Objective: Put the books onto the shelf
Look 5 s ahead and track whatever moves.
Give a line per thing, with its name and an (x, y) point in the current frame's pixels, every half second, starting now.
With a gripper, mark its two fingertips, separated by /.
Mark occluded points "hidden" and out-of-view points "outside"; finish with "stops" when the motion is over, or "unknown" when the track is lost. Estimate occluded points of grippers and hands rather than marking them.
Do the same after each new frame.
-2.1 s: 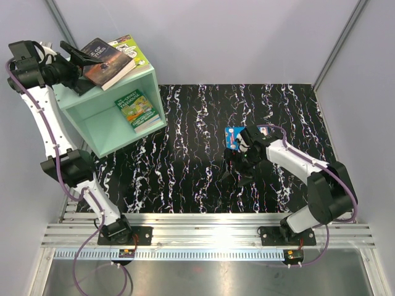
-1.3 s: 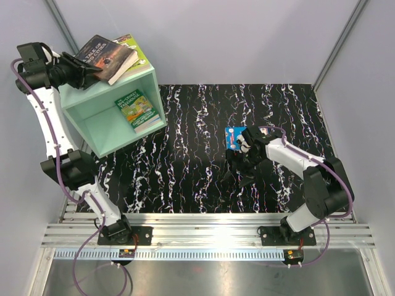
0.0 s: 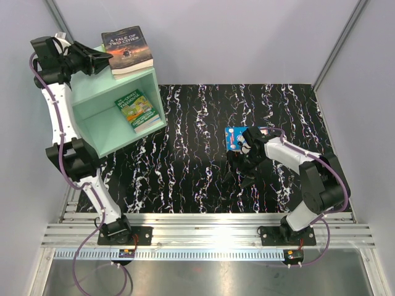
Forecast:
blue and orange Treehouse book: (248, 140) (248, 140) (248, 140) (248, 140) (244, 141) (238, 141) (236, 141) (234, 144) (230, 150) (228, 148) (226, 147)
robot's left gripper: (111, 59)/(111, 55) (95, 66)/(97, 45) (99, 91)/(106, 70) (135, 150)/(145, 133) (137, 162)/(148, 146) (144, 163)/(156, 147) (179, 159)/(196, 148) (208, 163)/(225, 155) (219, 163)/(234, 153) (222, 160)/(229, 156) (225, 158)/(227, 156)
robot's right gripper: (223, 181)/(241, 187) (223, 182)/(241, 188) (228, 135)/(246, 144) (273, 116)/(287, 130) (262, 136)/(275, 149) (217, 172)/(234, 181) (245, 118)/(260, 130) (241, 125)/(253, 137) (236, 140)/(246, 154) (231, 143)/(240, 157) (229, 147)/(238, 161)

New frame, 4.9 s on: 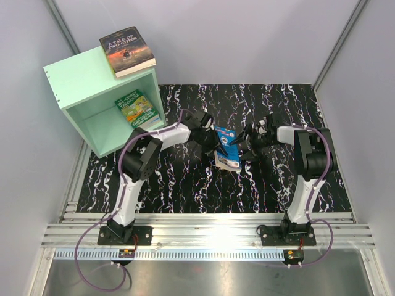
blue and orange Treehouse book: (226, 148) (225, 143) (225, 142) (228, 151) (229, 152) (228, 152) (220, 158) (206, 156) (184, 112) (165, 36) (128, 23)
robot's left gripper: (225, 157)/(227, 156) (226, 152)/(228, 150) (214, 155)/(229, 147) (201, 138)/(224, 140) (226, 156)/(247, 169) (224, 157)/(241, 174) (229, 162)/(231, 164) (215, 154)/(218, 157) (180, 113)/(184, 113) (155, 34)/(158, 32) (120, 27)/(121, 23)
robot's right gripper: (230, 146)/(238, 160) (226, 143)/(234, 158) (229, 142)/(231, 145) (234, 146)/(236, 150) (234, 146)/(237, 149) (231, 149)/(234, 152) (231, 154)/(233, 158) (226, 124)/(239, 140) (244, 133)/(258, 150) (245, 144)/(259, 161) (244, 145)/(258, 162)

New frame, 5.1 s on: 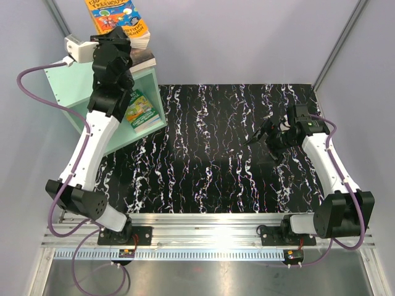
blue and orange Treehouse book: (118, 19) (124, 37) (131, 42) (127, 45) (129, 47) (130, 47) (130, 47) (130, 47) stops
robot's left gripper: (117, 32)/(117, 28) (129, 47)/(130, 43) (127, 47)/(127, 43) (123, 54)/(123, 49) (132, 59)/(128, 34) (135, 61)/(129, 35) (136, 70)/(130, 44) (138, 70)/(132, 45) (146, 65)/(141, 40) (142, 63)/(135, 38) (135, 62)/(126, 37)
robot's right gripper: (244, 145)/(257, 162) (243, 147)/(257, 163) (243, 148)/(256, 165) (243, 149)/(256, 166) (243, 151)/(256, 167) (243, 153)/(256, 169) (243, 155)/(256, 171) (242, 156)/(255, 173) stops

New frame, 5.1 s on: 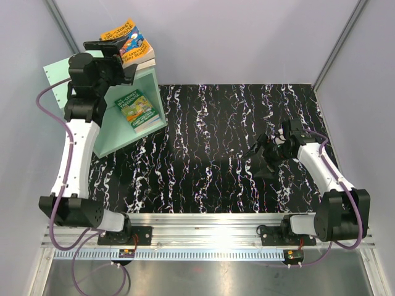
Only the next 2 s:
robot's left gripper: (134, 63)/(126, 37) (113, 106)/(121, 85) (102, 163)/(123, 152) (107, 156)/(127, 148) (115, 150)/(136, 146)
robot's right gripper: (241, 159)/(254, 175) (246, 128)/(259, 144) (259, 131)/(266, 136) (264, 143)/(271, 146) (261, 131)/(269, 137)

